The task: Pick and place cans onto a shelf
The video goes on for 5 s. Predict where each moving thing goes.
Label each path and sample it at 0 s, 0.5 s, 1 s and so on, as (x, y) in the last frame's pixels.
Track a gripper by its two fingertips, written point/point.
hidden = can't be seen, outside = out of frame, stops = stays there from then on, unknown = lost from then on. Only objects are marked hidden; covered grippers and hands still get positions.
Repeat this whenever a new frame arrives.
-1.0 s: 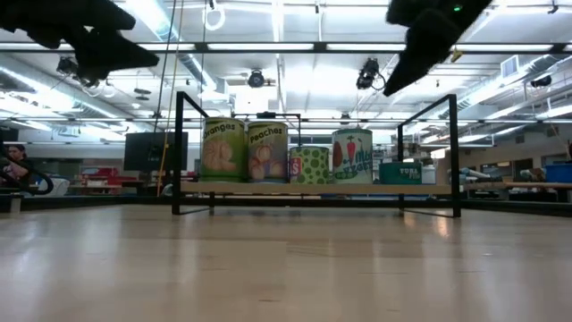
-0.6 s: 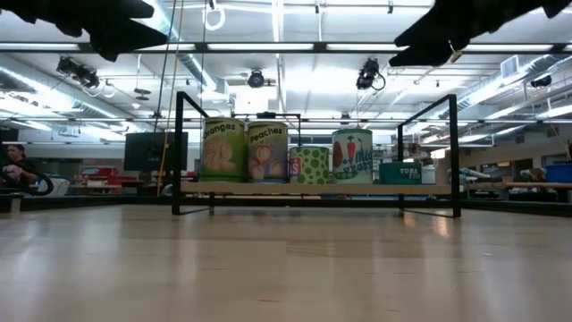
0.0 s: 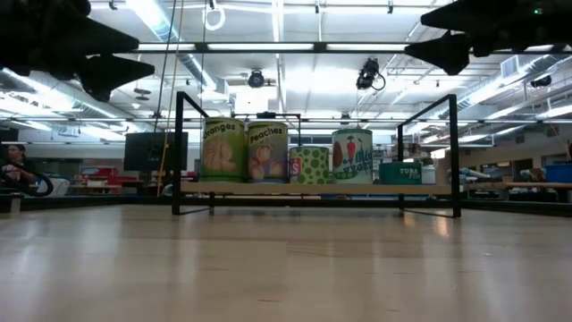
robot's left gripper: (154, 69)/(139, 45) (146, 69)/(134, 47) (138, 71)/(125, 53) (137, 52)/(127, 40) stops
robot's right gripper: (418, 22)/(403, 51) (435, 8)/(414, 39) (451, 31)/(428, 58) (459, 34)/(433, 65) (449, 48)/(431, 72) stops

